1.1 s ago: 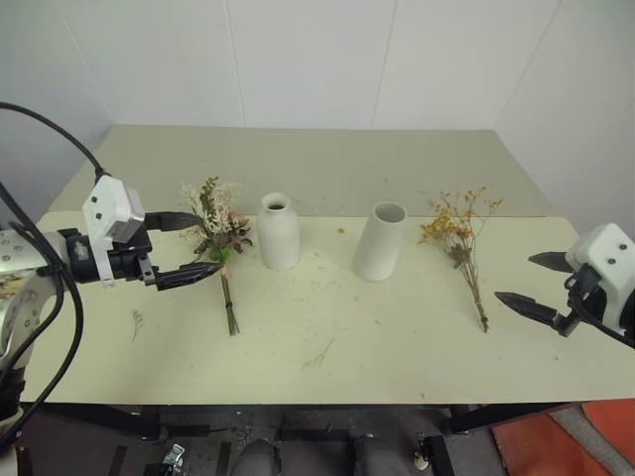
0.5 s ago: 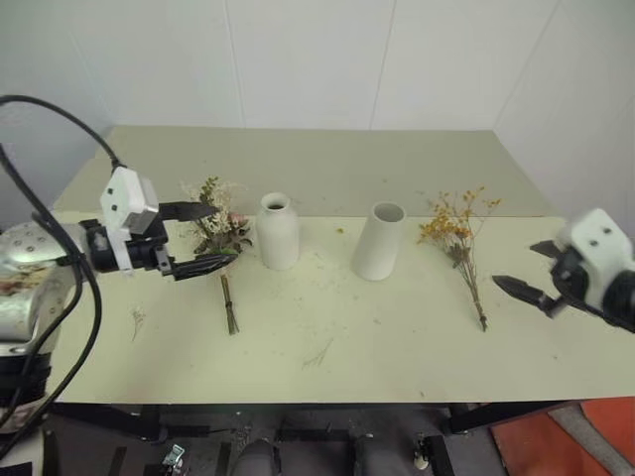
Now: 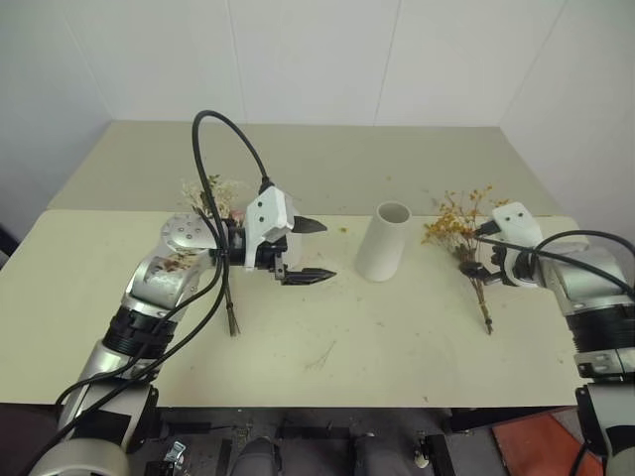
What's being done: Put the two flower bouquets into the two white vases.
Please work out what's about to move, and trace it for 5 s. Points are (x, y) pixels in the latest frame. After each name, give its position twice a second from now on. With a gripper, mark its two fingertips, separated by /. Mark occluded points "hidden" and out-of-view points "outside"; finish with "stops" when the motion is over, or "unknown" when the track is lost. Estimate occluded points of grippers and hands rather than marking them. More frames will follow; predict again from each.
yellow dried flower bouquet: (461, 244) (471, 168) (479, 85) (467, 69) (427, 113) (384, 171) (387, 171) stops
pink and white flower bouquet: (218, 240) (218, 240) (218, 240) (218, 240) (218, 240) (218, 240) (218, 240) (218, 240) (213, 227) (192, 152) (193, 58)
left gripper: (327, 228)/(337, 273) (310, 231)/(321, 275) (288, 233)/(302, 275) (273, 233)/(288, 273) (262, 230)/(280, 270) (239, 226)/(261, 259) (204, 241)/(224, 251) (212, 261)/(229, 268) (216, 254)/(226, 256) (203, 191)/(211, 191) (219, 103)/(225, 102)
right gripper: (474, 233)/(459, 267) (473, 199)/(464, 217) (467, 149)/(460, 151) (431, 117)/(424, 116) (399, 159)/(385, 159) (408, 197)/(372, 205) (430, 235)/(405, 272) (426, 226)/(404, 268) (427, 223)/(403, 265) (425, 222)/(401, 264) (422, 224)/(397, 265)

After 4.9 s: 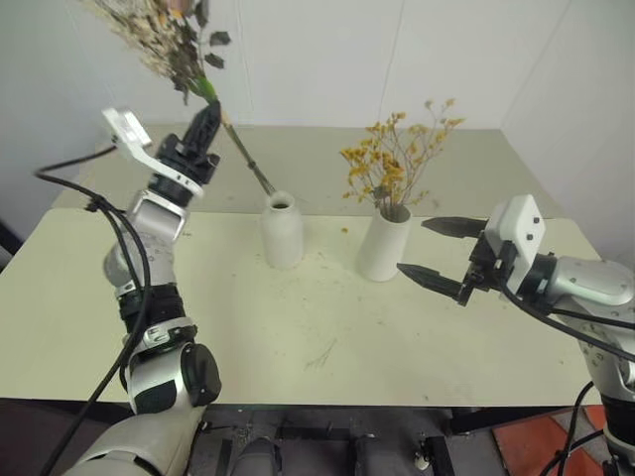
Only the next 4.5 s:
pink and white flower bouquet: (187, 58) (218, 61) (211, 63) (202, 65) (214, 79) (229, 105) (244, 131) (237, 148) stops
left gripper: (213, 101)/(219, 100) (242, 108)/(248, 108) (238, 111)/(244, 111) (232, 115)/(238, 115) (244, 139)/(250, 140) (250, 154)/(267, 162) (255, 170)/(284, 183) (213, 204)/(240, 232) (128, 221)/(158, 258) (104, 223)/(136, 262)
right gripper: (421, 223)/(396, 264) (430, 228)/(402, 268) (429, 229)/(402, 269) (429, 230)/(402, 270) (429, 231)/(401, 271) (427, 231)/(400, 270) (426, 230)/(399, 270) (429, 233)/(403, 272) (500, 246)/(469, 282) (539, 257)/(507, 294)

